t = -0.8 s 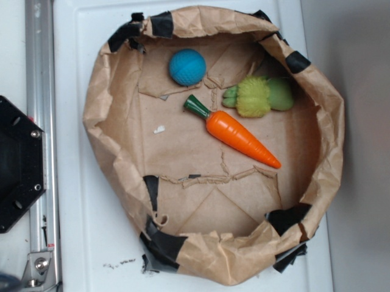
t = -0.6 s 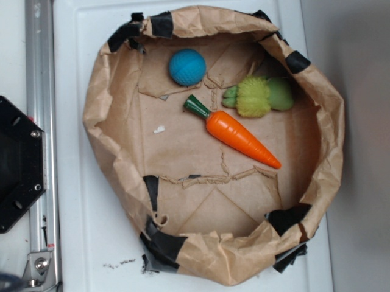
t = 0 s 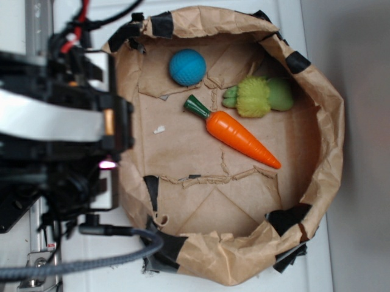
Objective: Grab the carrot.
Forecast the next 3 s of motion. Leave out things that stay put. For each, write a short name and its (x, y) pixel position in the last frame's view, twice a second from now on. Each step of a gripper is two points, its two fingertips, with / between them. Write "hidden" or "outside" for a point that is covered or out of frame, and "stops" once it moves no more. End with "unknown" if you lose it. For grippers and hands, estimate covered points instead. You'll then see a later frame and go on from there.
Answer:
orange toy carrot: (233, 132) (233, 133) (235, 140) (228, 137) (206, 108) (199, 85) (194, 81)
black robot gripper: (111, 74)/(111, 189) (201, 88)/(198, 167) (228, 126)/(224, 153) (221, 122)/(219, 153) (201, 89)/(204, 126) (191, 69)/(198, 105) (186, 64)/(194, 101)

